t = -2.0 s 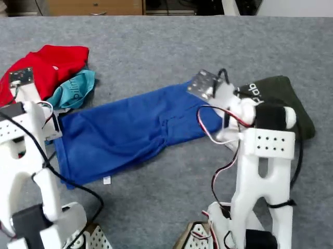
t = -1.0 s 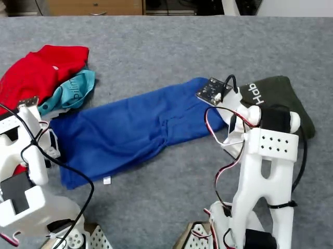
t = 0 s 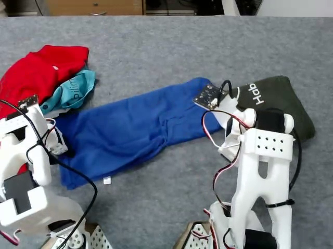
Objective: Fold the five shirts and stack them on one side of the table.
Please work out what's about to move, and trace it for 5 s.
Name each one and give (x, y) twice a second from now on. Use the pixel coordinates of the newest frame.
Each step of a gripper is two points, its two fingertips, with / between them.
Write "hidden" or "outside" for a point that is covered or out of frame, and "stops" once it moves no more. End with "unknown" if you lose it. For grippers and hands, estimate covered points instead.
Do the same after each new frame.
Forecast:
blue shirt: (132, 130) (132, 130) (140, 128) (151, 125) (161, 122) (168, 120) (173, 117) (174, 117) (175, 119) stops
left gripper: (73, 154)/(67, 143) (73, 154)/(69, 149) (93, 145)/(90, 141) (119, 133)/(116, 130) (144, 121)/(141, 118) (172, 114)/(169, 112) (200, 108)/(197, 106) (208, 108)/(204, 106) (219, 109)/(204, 103) (130, 76)/(118, 74) (94, 96)/(84, 93)
right gripper: (221, 151)/(227, 144) (221, 151)/(227, 144) (236, 148)/(242, 143) (255, 145)/(260, 142) (274, 141)/(278, 140) (279, 140)/(283, 140) (280, 139)/(284, 139) (280, 139)/(284, 139) (280, 139)/(284, 139) (235, 124)/(244, 118) (196, 112)/(207, 105)

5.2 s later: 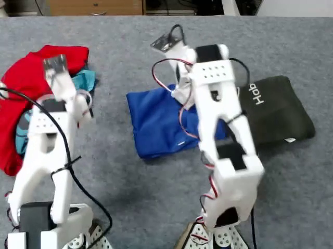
left gripper: (93, 118)/(85, 114) (96, 129)/(91, 125) (96, 129)/(91, 125) (96, 129)/(91, 125) (96, 129)/(91, 125) (96, 129)/(91, 125) (96, 129)/(91, 125) (96, 129)/(91, 125) (96, 129)/(91, 125) (96, 129)/(91, 125) (107, 122)/(100, 118)
right gripper: (182, 108)/(193, 101) (182, 114)/(188, 107) (199, 93)/(202, 91) (200, 88)/(204, 86) (185, 102)/(194, 96) (191, 112)/(199, 105) (202, 120)/(209, 113) (213, 129)/(219, 121) (203, 120)/(211, 112) (215, 125)/(221, 119) (220, 128)/(225, 121)

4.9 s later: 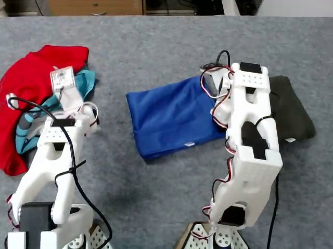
blue shirt: (174, 117) (174, 117) (174, 117) (164, 115) (153, 112) (144, 110) (144, 110) (144, 110) (147, 108) stops
left gripper: (99, 127)/(94, 122) (135, 106)/(125, 102) (144, 104)/(133, 99) (134, 99)/(125, 95) (123, 94)/(117, 92) (117, 87)/(106, 86) (92, 82)/(81, 81) (104, 108)/(94, 107) (120, 135)/(111, 132) (122, 121)/(113, 119) (117, 98)/(107, 95)
right gripper: (218, 128)/(223, 122) (226, 126)/(233, 118) (230, 137)/(236, 130) (225, 135)/(231, 127) (220, 132)/(227, 124) (212, 122)/(220, 115) (178, 97)/(187, 90) (169, 90)/(175, 84) (170, 89)/(173, 86) (173, 86)/(182, 80) (184, 81)/(194, 75)

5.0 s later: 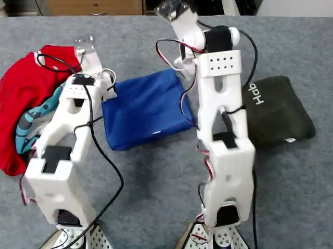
blue shirt: (147, 109) (145, 109) (144, 109) (144, 109) (144, 109) (144, 109) (144, 109) (144, 109) (144, 109) (148, 106) (181, 102)
left gripper: (117, 98)/(107, 95) (111, 94)/(106, 92) (106, 95)/(99, 93) (95, 103)/(88, 101) (91, 116)/(83, 113) (95, 124)/(89, 120) stops
right gripper: (184, 81)/(194, 75) (188, 111)/(196, 104) (193, 119)/(200, 112) (200, 139)/(208, 133) (193, 154)/(204, 150) (170, 138)/(187, 138) (160, 125)/(178, 133) (156, 119)/(175, 132) (159, 120)/(166, 126) (171, 119)/(174, 121) (203, 103)/(206, 105)

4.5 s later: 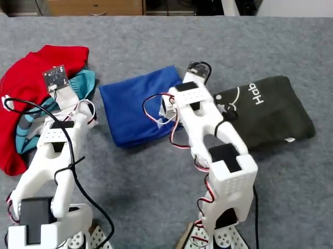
blue shirt: (148, 106) (181, 102) (213, 97) (255, 104) (269, 113) (273, 117) stops
red shirt: (31, 95) (31, 95) (31, 95) (31, 95) (31, 95) (31, 95) (31, 95) (31, 94) (29, 92) (26, 88) (23, 82)
left gripper: (96, 123)/(90, 119) (96, 123)/(90, 119) (96, 123)/(90, 119) (96, 123)/(90, 119) (96, 123)/(90, 119) (96, 123)/(90, 119) (72, 113)/(64, 107) (40, 109)/(32, 100) (22, 109)/(16, 99) (10, 95)/(8, 91) (6, 68)/(4, 64)
right gripper: (171, 119)/(174, 121) (203, 103)/(206, 105) (235, 87)/(239, 89) (286, 99)/(289, 101) (301, 108)/(304, 111) (306, 107)/(314, 114) (283, 106)/(296, 113) (248, 113)/(263, 118) (228, 126)/(244, 128) (225, 135)/(241, 137) (224, 136)/(240, 139)

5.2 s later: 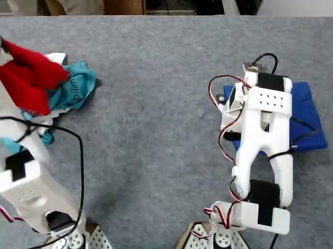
red shirt: (23, 78) (83, 89) (58, 89) (91, 129) (127, 153) (130, 151) (134, 149) (138, 146) stops
teal shirt: (43, 96) (43, 96) (43, 96) (43, 96) (43, 96) (43, 96) (43, 96) (43, 96) (27, 92) (22, 91) (21, 91)
white shirt: (44, 97) hidden hidden (44, 97) (44, 97) (44, 97) (44, 97) (44, 97) (26, 91) (20, 89) (18, 89)
left gripper: (10, 53)/(7, 49) (75, 68)/(72, 64) (54, 79)/(50, 76) (89, 102)/(82, 102) (103, 100)/(90, 105) (61, 101)/(52, 103) (65, 107)/(56, 105) (70, 113)/(61, 107) (36, 101)/(30, 96) (21, 95)/(16, 90) (13, 92)/(9, 87)
right gripper: (224, 136)/(240, 139) (224, 136)/(240, 139) (224, 136)/(240, 139) (219, 135)/(235, 136) (207, 135)/(223, 136) (176, 139)/(190, 136) (166, 134)/(177, 131) (157, 130)/(164, 127) (155, 129)/(162, 127) (150, 124)/(159, 121) (145, 118)/(155, 114)

